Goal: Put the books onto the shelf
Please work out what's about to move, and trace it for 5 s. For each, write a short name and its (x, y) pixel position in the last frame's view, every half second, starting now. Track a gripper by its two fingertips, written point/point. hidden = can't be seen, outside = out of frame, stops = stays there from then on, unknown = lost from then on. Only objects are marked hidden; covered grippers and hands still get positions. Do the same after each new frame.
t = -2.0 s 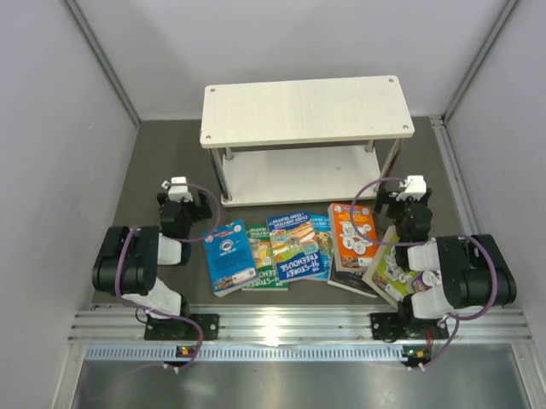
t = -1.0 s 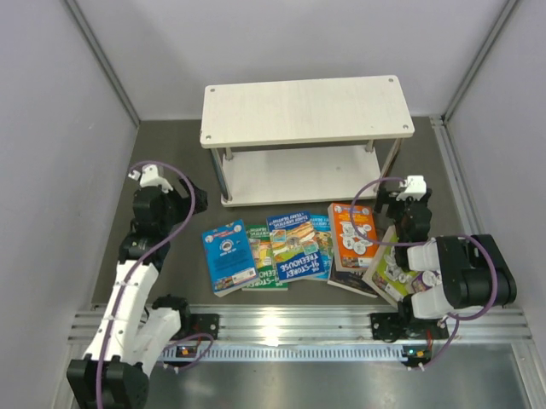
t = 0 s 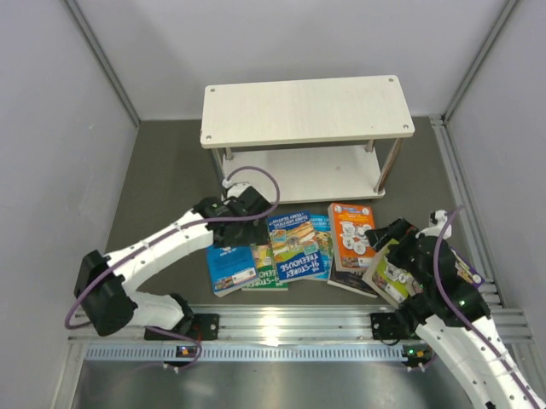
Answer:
yellow 130-Storey Treehouse book with blue back: (230, 257) (227, 258) (223, 260) (224, 262) (274, 224) (274, 151) (261, 98) (249, 96) (238, 101) stops
robot's left gripper: (228, 244)/(259, 241) (223, 270)/(253, 273) (235, 275)/(250, 275) (235, 274)/(240, 274) (257, 249)/(263, 250) (277, 166)/(283, 168) (226, 107)/(230, 105) (224, 117)/(228, 114) (205, 118)/(225, 105) (178, 125)/(206, 110) (176, 164)/(204, 150)
robot's right gripper: (368, 231)/(389, 244) (371, 236)/(393, 249) (372, 242)/(396, 255) (372, 243)/(396, 256) (367, 245)/(391, 259) (360, 241)/(384, 255) (359, 242)/(381, 255) (359, 244)/(381, 258) (359, 245)/(381, 258) (355, 246)/(379, 259) (331, 229)/(361, 232)

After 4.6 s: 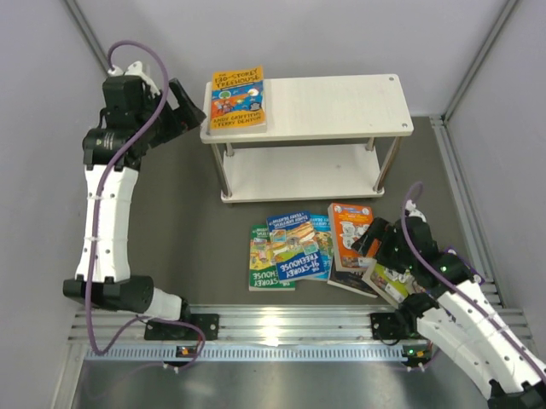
orange 78-Storey Treehouse book: (353, 236) (354, 236) (355, 236) (356, 236) (349, 234) (322, 225) (336, 166) (364, 92) (369, 92) (368, 97) (373, 96)
robot's left gripper: (174, 130)/(202, 115) (177, 170)/(205, 156) (178, 178)/(206, 165) (181, 181)/(209, 170) (183, 182)/(212, 171) (183, 182)/(213, 171) (185, 181)/(214, 169) (185, 180)/(213, 168) (183, 179)/(211, 167) stops
robot's right gripper: (353, 246)/(379, 257) (326, 226)/(357, 227) (323, 227)/(351, 219) (344, 224)/(347, 223) (326, 222)/(330, 221) (307, 217)/(311, 215) (358, 109)/(362, 110) (383, 54)/(383, 57) (382, 78)/(382, 81) (382, 73)/(382, 91) (415, 57)/(418, 83)

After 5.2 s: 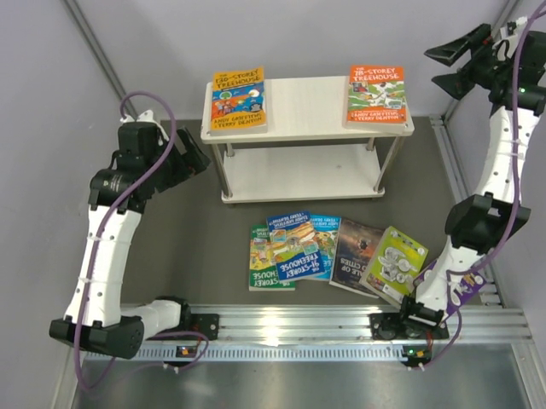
dark blue 91-Storey Treehouse book: (295, 246) (295, 246) (295, 246) (295, 246) (296, 246) (306, 253) (314, 247) (303, 232) (304, 243) (293, 212) (283, 182)
robot's left gripper: (181, 176)/(208, 161) (215, 201)/(244, 193) (236, 238)/(264, 233) (252, 261)/(277, 254) (277, 261)/(296, 252) (283, 262)/(300, 252) (255, 221)/(282, 217) (256, 203)/(284, 214) (272, 200)/(292, 222) (296, 223)/(299, 226) (276, 180)/(281, 183)
robot's right gripper: (424, 54)/(431, 78) (386, 115)/(411, 132) (328, 221)/(352, 229) (308, 235)/(331, 242) (292, 228)/(309, 235) (301, 243)/(304, 245) (314, 239)/(317, 241) (299, 221)/(302, 222) (306, 247)/(305, 248) (304, 247)/(304, 247) (331, 169)/(333, 170)

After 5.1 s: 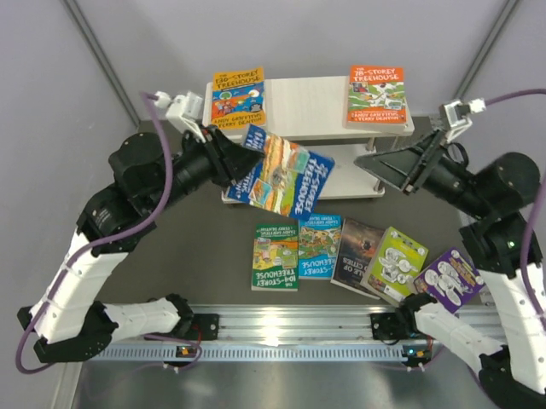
dark blue 91-Storey Treehouse book: (280, 173) (242, 80) (227, 70) (231, 74) (248, 75) (248, 83) (243, 96) (230, 102) (235, 95) (238, 92) (238, 89)
robot's left gripper: (256, 151)/(263, 152) (207, 79)/(211, 72) (189, 91)/(188, 83) (220, 95)/(219, 87) (231, 96)/(230, 89) (228, 102)/(227, 88) (208, 106)/(202, 72) (184, 106)/(183, 69) (201, 91)/(201, 90) (207, 86)/(208, 82) (207, 86)/(209, 81)
robot's right gripper: (355, 157)/(356, 158) (354, 161)/(357, 168) (352, 177)/(354, 184) (348, 194)/(351, 201) (350, 203)/(353, 206) (346, 205)/(350, 209) (345, 205)/(351, 210) (339, 184)/(346, 194) (302, 118)/(307, 130) (260, 91)/(266, 108) (247, 96)/(254, 115)

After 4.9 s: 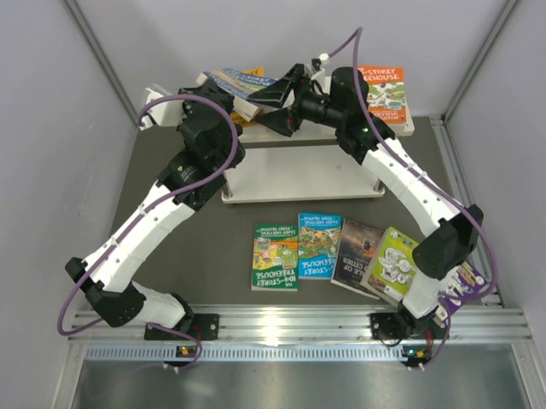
dark blue 91-Storey Treehouse book: (239, 92) (237, 79) (237, 71) (242, 82) (240, 90) stops
green 104-Storey Treehouse book: (276, 257) (276, 257) (276, 257) (276, 257) (276, 257) (276, 257) (276, 257) (280, 257) (288, 255) (289, 242) (287, 244)
light blue Treehouse book: (319, 246) (319, 246) (319, 246) (319, 246) (319, 246) (319, 246) (319, 246) (323, 245) (330, 244) stops
robot's left gripper: (206, 86)/(208, 82) (207, 88)/(209, 84) (179, 127)/(198, 101) (143, 171)/(162, 145) (146, 175)/(167, 149) (147, 178)/(169, 152) (212, 221)/(242, 210) (249, 268)/(273, 260) (272, 266)/(272, 266) (271, 245)/(272, 244) (270, 254)/(271, 253)
robot's right gripper: (248, 99)/(255, 119) (247, 94)/(248, 98) (257, 81)/(258, 85) (260, 93)/(263, 97) (253, 97)/(259, 106) (266, 91)/(284, 112) (294, 186)/(316, 190) (309, 251)/(334, 257) (310, 262)/(335, 268) (310, 263)/(334, 269) (295, 248)/(315, 259)

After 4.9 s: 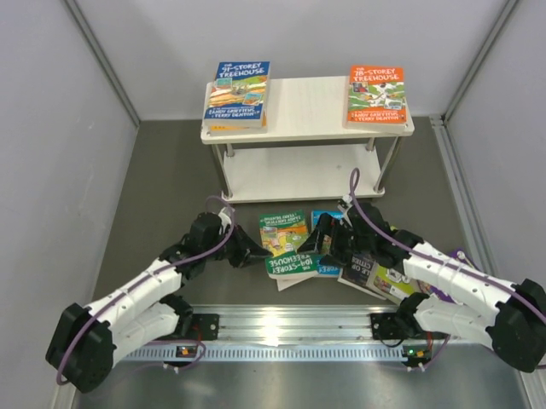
green 104-Storey Treehouse book: (288, 246) (286, 237) (304, 241) (301, 251) (304, 251) (309, 249) (312, 248) (308, 251) (299, 247) (300, 246) (312, 225)
robot's left gripper: (270, 255)/(270, 254) (271, 246)/(272, 245) (248, 222)/(269, 222) (271, 216)/(290, 217) (276, 215)/(295, 220) (275, 233)/(297, 236) (274, 235)/(298, 227) (275, 224)/(297, 207) (280, 230)/(295, 220) (281, 235)/(287, 231) (294, 227)/(296, 221)
robot's right gripper: (298, 251)/(319, 261) (294, 248)/(304, 255) (313, 252)/(318, 252) (318, 260)/(323, 258) (315, 266)/(320, 263) (319, 255)/(324, 252) (321, 254)/(326, 250) (318, 263)/(324, 259) (299, 254)/(304, 250) (278, 258)/(310, 240) (336, 235)/(367, 231)

